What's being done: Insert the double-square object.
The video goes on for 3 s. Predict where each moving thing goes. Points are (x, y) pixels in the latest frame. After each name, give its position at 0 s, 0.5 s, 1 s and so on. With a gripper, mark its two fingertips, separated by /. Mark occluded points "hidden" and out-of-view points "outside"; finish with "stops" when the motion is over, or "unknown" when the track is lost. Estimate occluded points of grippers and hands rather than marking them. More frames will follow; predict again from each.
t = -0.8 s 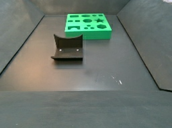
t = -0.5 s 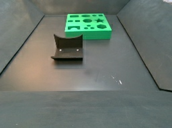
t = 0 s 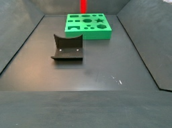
red double-square peg: (84, 2) (78, 7) (75, 9) (73, 10) (73, 11) (73, 14) (73, 18)
robot gripper: outside (80, 6)/(74, 5) (79, 7)/(74, 6) (77, 8)/(73, 6) (76, 9)/(74, 7) (76, 12)/(74, 10) (76, 16)/(74, 14)

